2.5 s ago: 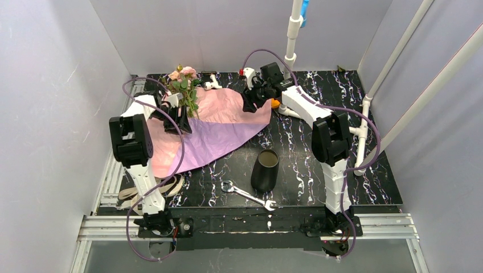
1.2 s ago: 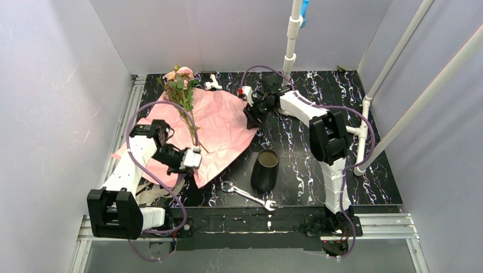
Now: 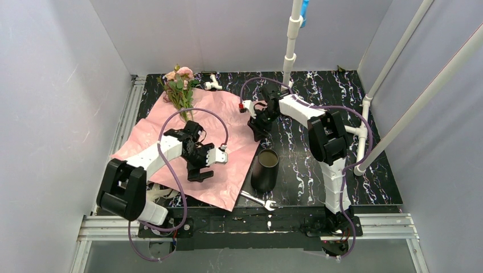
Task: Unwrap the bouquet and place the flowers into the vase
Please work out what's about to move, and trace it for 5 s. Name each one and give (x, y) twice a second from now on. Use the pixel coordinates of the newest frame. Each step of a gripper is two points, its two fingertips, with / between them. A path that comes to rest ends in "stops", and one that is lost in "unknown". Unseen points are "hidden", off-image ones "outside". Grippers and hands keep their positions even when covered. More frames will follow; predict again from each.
pink peony stem: (189, 104) (189, 104) (189, 104) (189, 104) (189, 103) (182, 89) (188, 56) (230, 44) (260, 52) (279, 65) (277, 88)
robot's left gripper: (203, 163)/(202, 181) (174, 90)/(190, 94) (176, 99)/(184, 95) (182, 101)/(188, 98) (186, 101)/(188, 101) (182, 81)/(183, 81) (189, 41)/(190, 41) (244, 27)/(245, 27) (274, 44)/(274, 45) (291, 71)/(291, 72) (282, 106)/(282, 108)
robot's right gripper: (255, 140)/(257, 133) (249, 129)/(253, 120) (248, 119)/(253, 108) (248, 115)/(254, 105) (250, 115)/(256, 105) (249, 116)/(255, 106) (248, 118)/(254, 107) (248, 120)/(254, 110) (248, 121)/(255, 110) (249, 120)/(256, 110) (252, 118)/(260, 107)

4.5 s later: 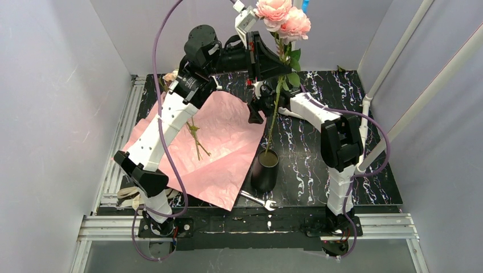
pink peony stem: (281, 66) (276, 90) (281, 116) (286, 113) stops
cream peony stem: (186, 108) (186, 108) (186, 108) (186, 108) (186, 108) (186, 108) (186, 108) (188, 98) (191, 73) (195, 47) (238, 47)
robot's left gripper: (291, 67)/(292, 67) (283, 101)/(283, 102) (276, 115)/(282, 132) (229, 102)/(241, 126) (181, 89)/(199, 87) (187, 93)/(198, 90) (187, 106)/(197, 103) (195, 104)/(196, 104) (194, 69)/(195, 68) (195, 32)/(196, 32) (258, 68)/(259, 70)
robot's right gripper: (249, 121)/(256, 110) (251, 119)/(259, 108) (257, 116)/(266, 104) (261, 115)/(271, 103) (267, 120)/(278, 109) (265, 121)/(276, 111) (264, 122)/(274, 113) (265, 121)/(275, 111) (265, 121)/(275, 112) (266, 122)/(277, 111) (269, 124)/(281, 114)

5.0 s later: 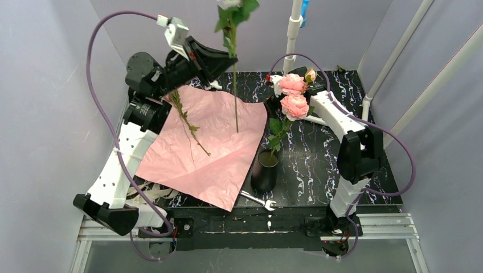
cream peony stem: (235, 45) (283, 63) (296, 75) (308, 116) (313, 125) stops
single peach rose: (182, 112) (182, 112) (182, 112) (182, 112) (182, 112) (182, 112) (182, 112) (182, 110) (182, 107) (181, 104) (181, 101)
robot's left gripper: (235, 54)/(235, 55) (275, 84)/(276, 86) (286, 107)/(286, 108) (283, 134)/(286, 144) (250, 120)/(262, 143) (184, 94)/(201, 93) (170, 97)/(176, 94) (173, 92)/(178, 90) (179, 98)/(183, 96) (176, 76)/(177, 75) (174, 58)/(175, 58)
robot's right gripper: (268, 124)/(279, 113) (271, 126)/(284, 115) (275, 130)/(288, 118) (276, 133)/(288, 121) (277, 133)/(289, 121) (277, 134)/(289, 123) (275, 134)/(288, 124) (276, 132)/(289, 122) stops

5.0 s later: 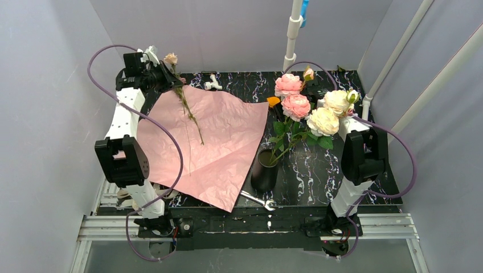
single peach rose: (181, 102) (180, 52) (214, 58) (239, 66) (260, 73) (273, 90) (278, 132) (279, 142) (279, 151) stops
robot's left gripper: (182, 83)/(183, 82) (174, 21)/(175, 21) (217, 22)/(217, 22) (249, 41)/(250, 42) (272, 58)/(272, 59) (281, 78)/(281, 79) (280, 128)/(280, 133) (246, 116)/(251, 141) (195, 84)/(209, 83) (177, 91)/(189, 85) (179, 102)/(190, 100)

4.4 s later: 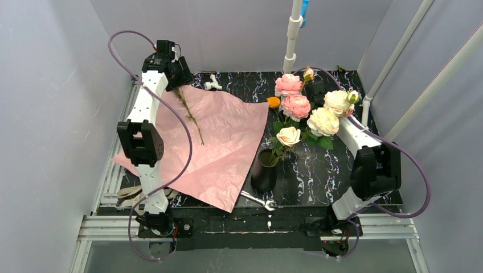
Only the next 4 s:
single peach rose: (281, 149) (281, 149) (282, 149) (282, 149) (282, 149) (283, 149) (285, 148) (288, 146) (289, 145)
dusky mauve rose stem: (183, 105) (181, 99) (180, 94) (175, 77) (202, 49) (253, 62) (280, 82) (275, 112) (256, 119)
robot's left gripper: (178, 88)/(191, 83) (179, 103)/(190, 100) (185, 101)/(186, 101) (174, 60)/(175, 59) (181, 8)/(181, 8) (251, 57)/(251, 58) (278, 86)/(279, 86) (284, 113)/(285, 114) (266, 122)/(274, 132)

